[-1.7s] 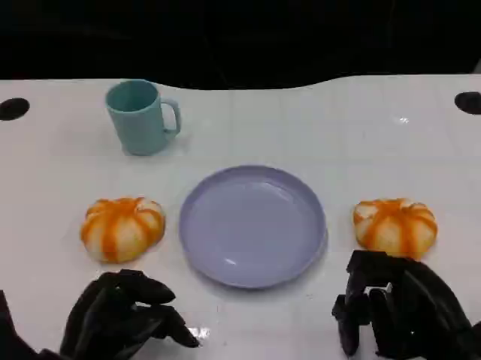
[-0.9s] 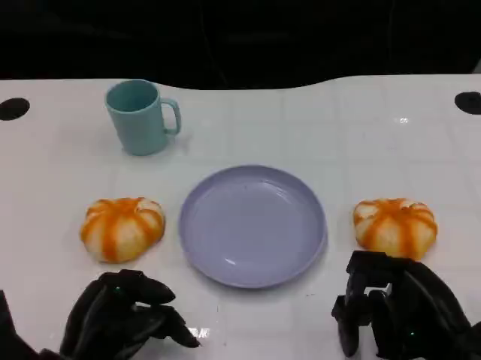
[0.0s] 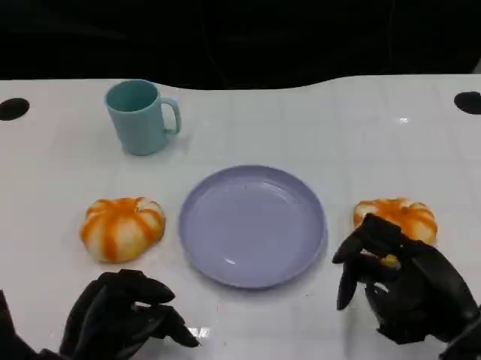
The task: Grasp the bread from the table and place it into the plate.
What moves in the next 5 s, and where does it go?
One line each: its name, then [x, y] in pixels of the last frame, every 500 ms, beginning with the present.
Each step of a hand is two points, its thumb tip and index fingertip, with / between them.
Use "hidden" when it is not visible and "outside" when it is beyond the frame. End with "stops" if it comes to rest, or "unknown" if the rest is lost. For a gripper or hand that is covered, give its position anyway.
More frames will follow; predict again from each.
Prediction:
orange-striped bread bun: [395, 231] [395, 231] [395, 231] [395, 231] [395, 231] [395, 231] [395, 231] [395, 232] [394, 226] [393, 214] [378, 193]
right black robot hand: [340, 308]/[334, 261] [356, 299]/[343, 227] [371, 291]/[352, 193] [384, 283]/[354, 174] [392, 278]/[346, 177] [400, 272]/[340, 182] [404, 274]/[345, 195] [401, 274]/[344, 207] [388, 258]/[350, 215] [377, 243]/[354, 220] [361, 221]/[342, 204]

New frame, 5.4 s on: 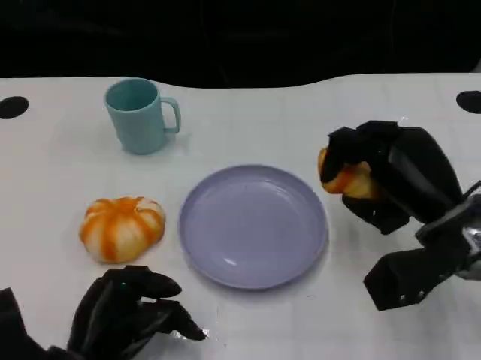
orange-striped bread bun: [358, 171] [307, 176] [272, 198] [254, 223] [228, 260] stops
right black robot hand: [343, 199]/[325, 181] [298, 206]/[277, 191] [268, 228]/[243, 211] [261, 251]/[222, 215] [262, 264]/[215, 193] [274, 265]/[229, 184] [312, 267]/[279, 206] [348, 300]/[331, 260] [365, 326]/[352, 289] [369, 343]/[353, 300] [371, 346]/[353, 303]

